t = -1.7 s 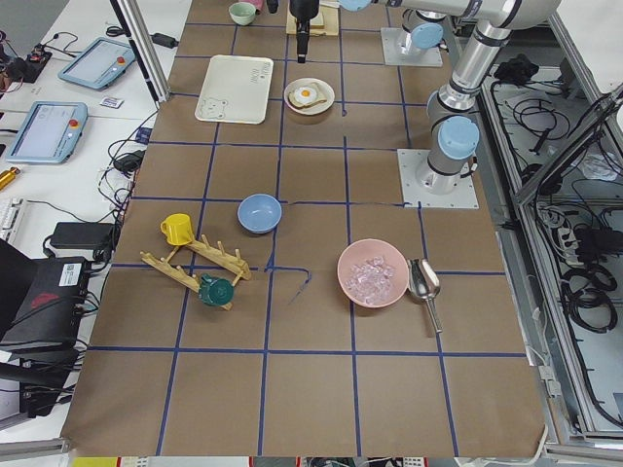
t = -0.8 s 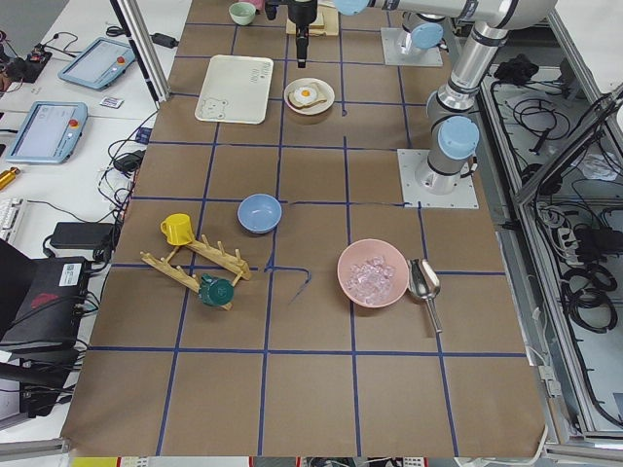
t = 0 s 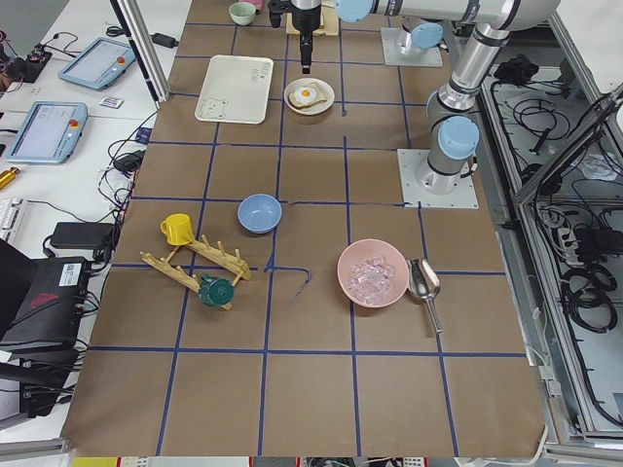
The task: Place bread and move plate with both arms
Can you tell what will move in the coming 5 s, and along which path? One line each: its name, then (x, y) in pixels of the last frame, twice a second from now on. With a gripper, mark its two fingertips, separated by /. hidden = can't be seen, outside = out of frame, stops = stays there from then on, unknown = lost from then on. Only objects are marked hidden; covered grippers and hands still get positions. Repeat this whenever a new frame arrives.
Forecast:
robot's left gripper: (306, 74)/(306, 55) (309, 72)/(308, 52) (309, 71)/(309, 51) (309, 70)/(309, 50) (308, 72)/(308, 53) (307, 75)/(307, 56) (309, 76)/(308, 56) (308, 72)/(308, 52) (304, 85)/(301, 64) (298, 91)/(294, 70) (299, 82)/(294, 60)
robot's right gripper: outside outside outside outside outside (294, 9)/outside (292, 21)/(295, 10) (296, 26)/(298, 15) (300, 26)/(302, 17) stops

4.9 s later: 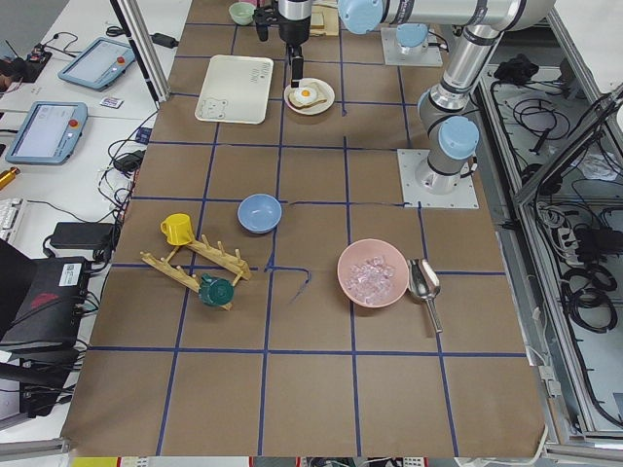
robot's left gripper: (296, 87)/(291, 65) (317, 72)/(311, 52) (328, 73)/(323, 54) (328, 77)/(322, 58) (322, 77)/(317, 58) (313, 82)/(308, 62) (308, 83)/(303, 63) (307, 85)/(302, 66) (305, 85)/(301, 66) (300, 79)/(295, 57) (286, 67)/(284, 47)
robot's right gripper: (302, 28)/(304, 19) (303, 27)/(305, 21) (305, 25)/(306, 22) (307, 17)/(307, 17) (308, 18)/(308, 18) (307, 23)/(308, 18) (307, 24)/(308, 21) (308, 26)/(308, 22) (308, 24)/(308, 24) (307, 20)/(307, 20) (307, 9)/(307, 8)

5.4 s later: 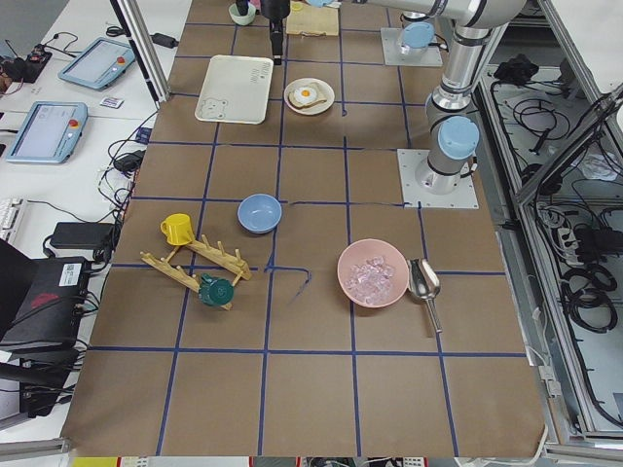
top bread slice: (312, 3) (315, 27) (315, 52) (311, 73) (309, 82) (308, 86) stops
robot's left gripper: (278, 66)/(276, 46) (283, 68)/(282, 49) (283, 69)/(282, 49) (286, 68)/(284, 49) (286, 69)/(285, 49) (287, 69)/(285, 50) (287, 69)/(285, 49) (287, 69)/(286, 50) (290, 75)/(289, 57) (298, 94)/(297, 75) (305, 107)/(302, 89)
robot's right gripper: outside (305, 23)/(305, 23) (311, 56)/(312, 56) (304, 74)/(304, 74) (301, 82)/(301, 81) (302, 86)/(302, 86) (297, 90)/(302, 81) (286, 63)/(293, 50) (288, 25)/(287, 12) (297, 4)/outside outside

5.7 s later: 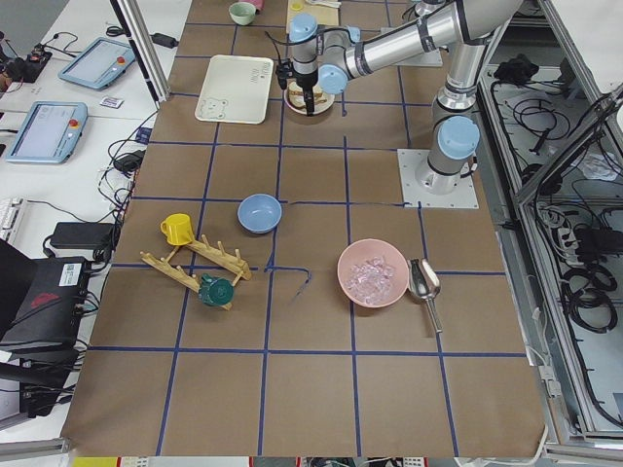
top bread slice: (306, 89) (306, 89) (306, 89) (306, 89) (302, 86) (293, 80) (279, 74) (264, 75) (249, 77) (235, 78) (236, 81)
round cream plate: (309, 96) (309, 96) (309, 96) (309, 96) (305, 94) (296, 88) (283, 82) (268, 84) (252, 85) (238, 87) (238, 89)
bread slice with fried egg: (307, 95) (307, 95) (307, 95) (307, 95) (303, 93) (294, 87) (281, 81) (266, 83) (251, 85) (237, 87) (237, 89)
robot's left gripper: (310, 116)/(306, 98) (312, 119)/(309, 100) (314, 123)/(312, 106) (314, 124)/(313, 110) (312, 119)/(311, 116) (304, 108)/(304, 107) (287, 100)/(287, 99) (257, 93)/(257, 92) (241, 100)/(241, 99) (239, 106)/(239, 105) (240, 108)/(240, 105)

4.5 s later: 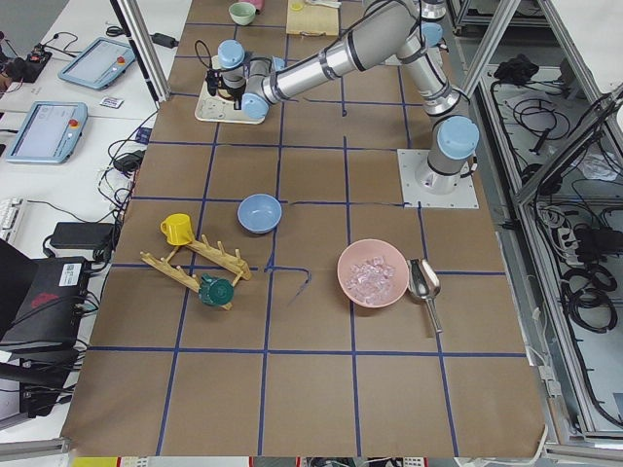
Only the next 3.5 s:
robot's left gripper: (239, 105)/(239, 105) (240, 108)/(240, 106) (244, 99)/(243, 83) (265, 80)/(264, 59) (291, 67)/(288, 46) (304, 76)/(305, 58) (296, 81)/(296, 63) (292, 81)/(291, 62)

